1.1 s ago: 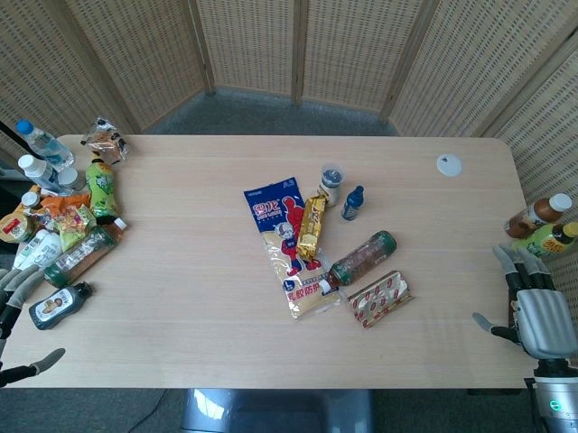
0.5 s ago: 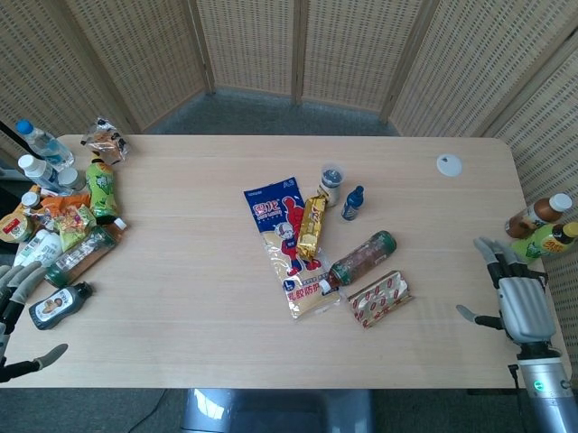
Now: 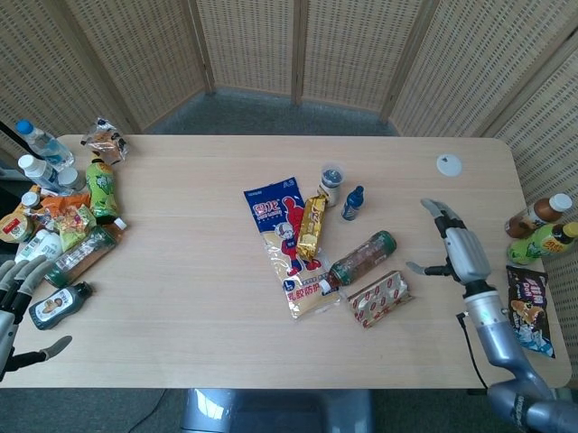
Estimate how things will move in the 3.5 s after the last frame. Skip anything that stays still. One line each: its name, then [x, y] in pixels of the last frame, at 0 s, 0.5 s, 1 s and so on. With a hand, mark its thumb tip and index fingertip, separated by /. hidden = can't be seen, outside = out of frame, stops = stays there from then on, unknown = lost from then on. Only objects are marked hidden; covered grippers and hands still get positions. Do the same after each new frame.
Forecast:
small blue bottle: [353, 203] [353, 203] [353, 203] [353, 203] [353, 203] [359, 208] [365, 191] [368, 177]
left robot hand: [70, 337]/[51, 262] [68, 327]/[44, 254] [64, 325]/[41, 252] [64, 321]/[40, 249] [63, 320]/[39, 248] [64, 320]/[39, 249] [67, 324]/[44, 252] [69, 326]/[46, 253]
right robot hand: [406, 263]/[422, 201] [372, 232]/[387, 175] [364, 216]/[381, 162] [349, 217]/[376, 176] [342, 214]/[368, 181] [352, 209]/[368, 195] [357, 193]/[373, 180] [359, 180]/[376, 165]

